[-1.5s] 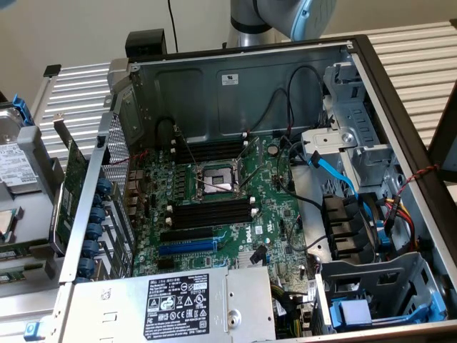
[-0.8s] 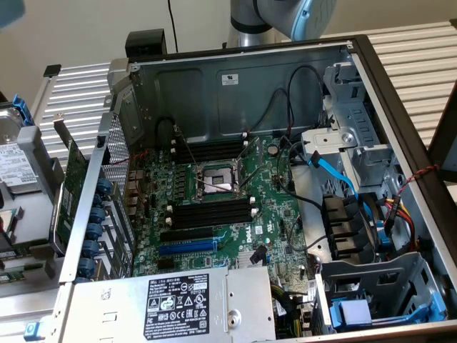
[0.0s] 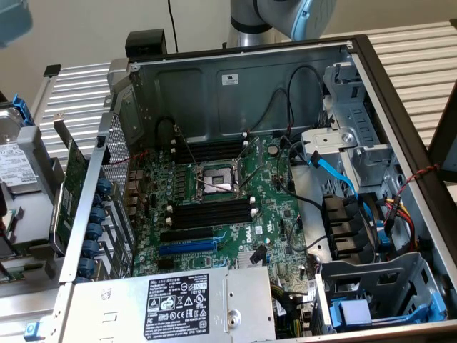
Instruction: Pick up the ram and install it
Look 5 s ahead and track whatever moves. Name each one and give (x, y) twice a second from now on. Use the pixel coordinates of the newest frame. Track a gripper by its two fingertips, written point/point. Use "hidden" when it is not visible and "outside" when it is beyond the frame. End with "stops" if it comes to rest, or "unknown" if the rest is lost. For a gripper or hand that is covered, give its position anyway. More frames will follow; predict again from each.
green RAM stick: (3, 276) (3, 276) (3, 276) (3, 276) (3, 276) (3, 276) (3, 276) (1, 265) (0, 252) (0, 239) (0, 225)
black two-finger gripper: (0, 264)/(4, 239) (2, 268)/(7, 245) (3, 271)/(9, 250) (6, 273)/(11, 257) (9, 274)/(12, 263) (11, 273)/(13, 269) (11, 272)/(12, 269) (6, 262)/(6, 259) (0, 252)/(1, 249) outside outside

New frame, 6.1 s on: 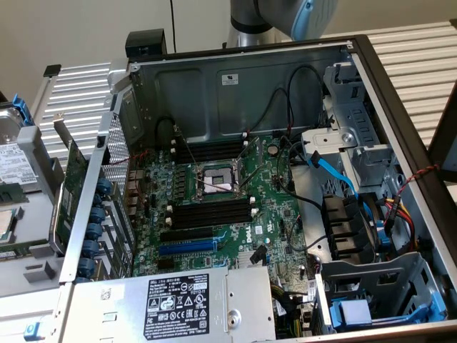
green RAM stick: (0, 195) (0, 177) (0, 159) (0, 147) (0, 136) (0, 124) (7, 121) (14, 118) (28, 115) (46, 112) (66, 110)
black two-finger gripper: outside outside outside outside outside (6, 122)/(7, 119) (15, 119)/(17, 116) (25, 116)/(26, 113) (40, 113)/(41, 110) (58, 110)/(60, 107) (78, 108)/(79, 105)

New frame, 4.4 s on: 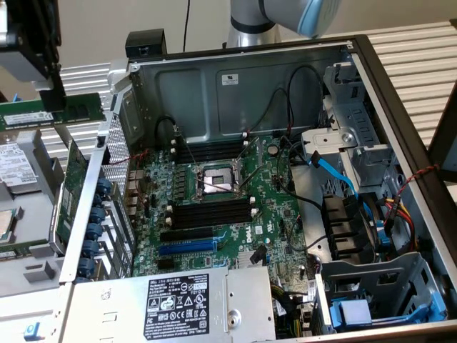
green RAM stick: (42, 113) (62, 110) (82, 107) (101, 105) (120, 103) (139, 101) (157, 98) (171, 96) (182, 94) (186, 94) (187, 95)
black two-finger gripper: (54, 111)/(56, 108) (74, 108)/(75, 105) (94, 105)/(95, 102) (114, 103)/(115, 100) (134, 100)/(134, 98) (153, 98)/(154, 95) (171, 96)/(171, 93) (185, 94)/(185, 91) (196, 92)/(196, 89) (201, 92)/(201, 89) (201, 92)/(201, 90)

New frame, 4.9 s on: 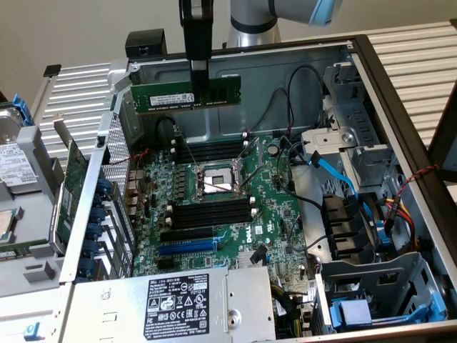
green RAM stick: (186, 95) (188, 92) (190, 90) (191, 89) (193, 89) (194, 95) (195, 101) (196, 105) (198, 107) (201, 108) (202, 110)
black two-finger gripper: (201, 93)/(201, 90) (202, 90)/(202, 87) (204, 88)/(204, 85) (205, 86)/(205, 84) (206, 86)/(206, 83) (206, 93)/(206, 90) (207, 100)/(207, 97) (209, 104)/(209, 101) (211, 105)/(211, 103) (213, 107)/(213, 104) (214, 109)/(214, 106)

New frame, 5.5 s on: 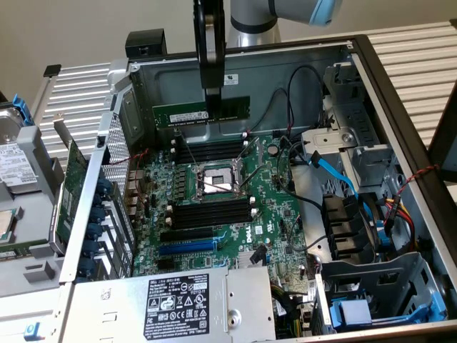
green RAM stick: (202, 112) (202, 114) (202, 115) (201, 115) (201, 115) (202, 118) (202, 120) (203, 122) (203, 124) stops
black two-finger gripper: (214, 111)/(214, 109) (213, 113)/(213, 110) (213, 114)/(213, 111) (213, 114)/(213, 111) (213, 115)/(213, 112) (213, 117)/(213, 114) (214, 120)/(214, 117) (214, 122)/(214, 119) (214, 124)/(214, 121) stops

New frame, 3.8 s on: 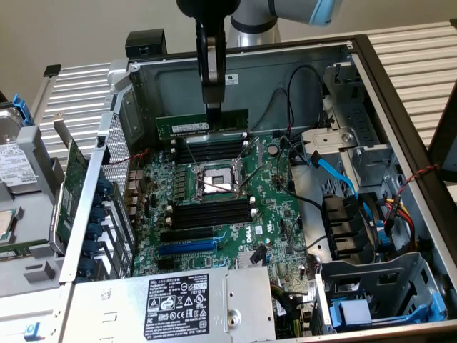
green RAM stick: (203, 124) (203, 125) (203, 127) (203, 128) (204, 131) (205, 134) (206, 137) (206, 140) (207, 141) (207, 143) (208, 146)
black two-finger gripper: (214, 124)/(214, 121) (214, 125)/(214, 122) (214, 126)/(214, 123) (214, 128)/(214, 125) (215, 130)/(215, 127) (216, 133)/(216, 130) (216, 136)/(216, 133) (217, 139)/(217, 136) (217, 140)/(217, 137) (218, 142)/(218, 139) (219, 146)/(219, 143)

